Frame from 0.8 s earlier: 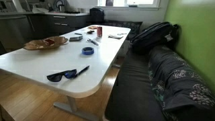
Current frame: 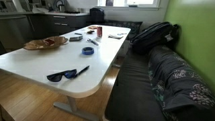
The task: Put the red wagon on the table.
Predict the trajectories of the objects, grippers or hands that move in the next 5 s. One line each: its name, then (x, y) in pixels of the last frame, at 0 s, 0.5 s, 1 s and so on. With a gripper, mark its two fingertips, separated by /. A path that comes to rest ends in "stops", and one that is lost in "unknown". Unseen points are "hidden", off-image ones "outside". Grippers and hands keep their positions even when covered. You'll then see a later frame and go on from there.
red toy wagon: (50, 42) (50, 42) (50, 42) (50, 42) (50, 42) (50, 42) (50, 42) (51, 42) (52, 41) (53, 39) (55, 34)
gripper: (44, 6)/(32, 4) (27, 12)/(9, 6) (32, 21)/(11, 15) (39, 21)/(19, 18) (47, 34)/(32, 35) (50, 37)/(37, 40) (51, 30)/(43, 36) (54, 35)/(48, 41) (60, 34)/(53, 40) (58, 36)/(55, 39) (56, 35)/(55, 36)

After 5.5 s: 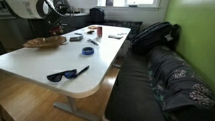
red toy wagon: (56, 30) (67, 27) (77, 24) (79, 29) (61, 35) (59, 34) (57, 38) (54, 43) (50, 47) (44, 50) (41, 52)
gripper: (61, 24)/(60, 24) (76, 10)/(76, 10) (79, 10)/(79, 11) (85, 22)/(84, 22) (71, 29)/(70, 29) (70, 27)/(69, 27) (73, 29)/(73, 29) (63, 38)/(62, 38) (62, 40)/(61, 40) (52, 44)/(51, 44) (46, 48)/(44, 48)

